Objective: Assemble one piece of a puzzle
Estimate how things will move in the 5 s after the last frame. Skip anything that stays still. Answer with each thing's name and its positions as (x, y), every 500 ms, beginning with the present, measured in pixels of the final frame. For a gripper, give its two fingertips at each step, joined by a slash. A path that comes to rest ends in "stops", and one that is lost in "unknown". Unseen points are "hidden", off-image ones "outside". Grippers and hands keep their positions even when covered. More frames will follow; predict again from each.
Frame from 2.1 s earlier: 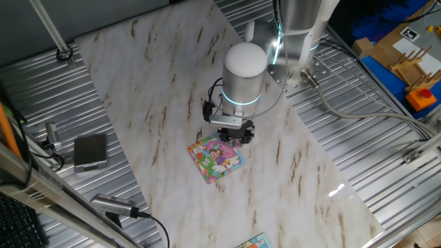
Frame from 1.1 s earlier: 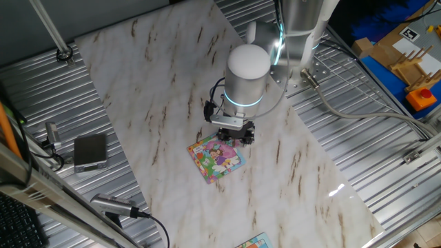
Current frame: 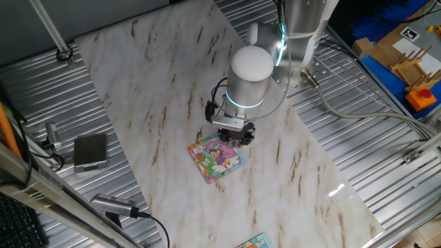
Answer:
pink puzzle piece: (234, 141) (233, 141) (232, 141) (228, 142) (224, 145) (223, 146) (221, 148) stops
gripper: (240, 146)/(229, 144) (238, 146)/(230, 145) (236, 147)/(229, 145) (233, 148)/(225, 147) (228, 152)/(220, 151) (225, 155)/(217, 155) stops

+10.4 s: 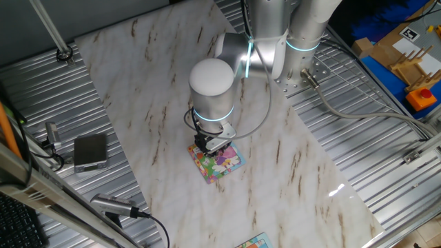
gripper: (222, 152)/(216, 157) (223, 151)/(214, 157) (220, 152)/(214, 155) (215, 154)/(215, 154) (213, 157)/(213, 157) (213, 157)/(213, 157) (214, 159)/(212, 160) (222, 157)/(204, 161) (225, 156)/(202, 162) stops

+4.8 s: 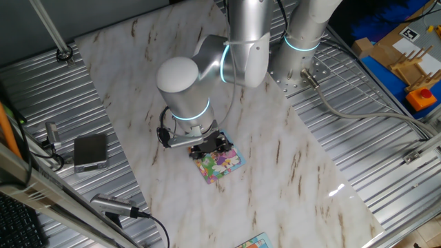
gripper: (226, 155)/(204, 161) (228, 154)/(206, 159) (231, 153)/(209, 158) (232, 154)/(209, 159) (234, 153)/(212, 158) (237, 153)/(215, 158) stops

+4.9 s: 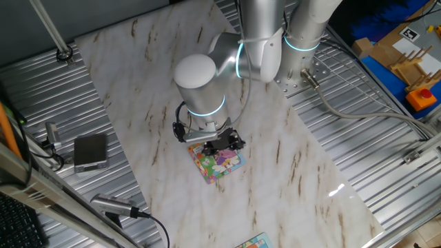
gripper: (238, 152)/(216, 158) (240, 152)/(217, 157) (240, 152)/(218, 157) (238, 148)/(216, 153) (234, 142)/(217, 146) (232, 139)/(216, 143) (232, 137)/(216, 141) stops

